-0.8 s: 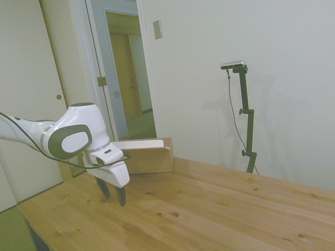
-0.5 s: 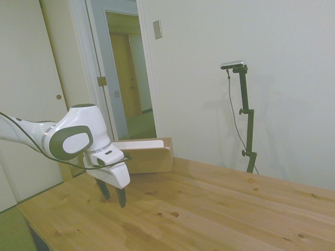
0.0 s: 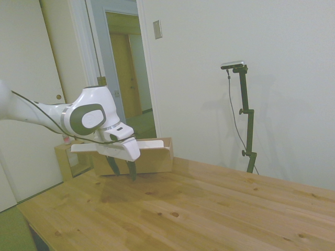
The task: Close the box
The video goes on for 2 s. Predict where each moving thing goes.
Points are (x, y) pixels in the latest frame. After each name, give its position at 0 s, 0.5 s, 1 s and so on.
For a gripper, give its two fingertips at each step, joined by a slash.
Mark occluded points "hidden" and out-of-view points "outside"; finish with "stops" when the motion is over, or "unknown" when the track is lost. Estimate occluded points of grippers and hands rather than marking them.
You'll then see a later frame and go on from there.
brown cardboard box with lid: (129, 156) (129, 150) (130, 148) (133, 154) (133, 154)
gripper: (134, 177)/(120, 173) (143, 147)/(128, 148) (154, 126)/(140, 130) (159, 125)/(146, 129) (146, 135)/(133, 135)

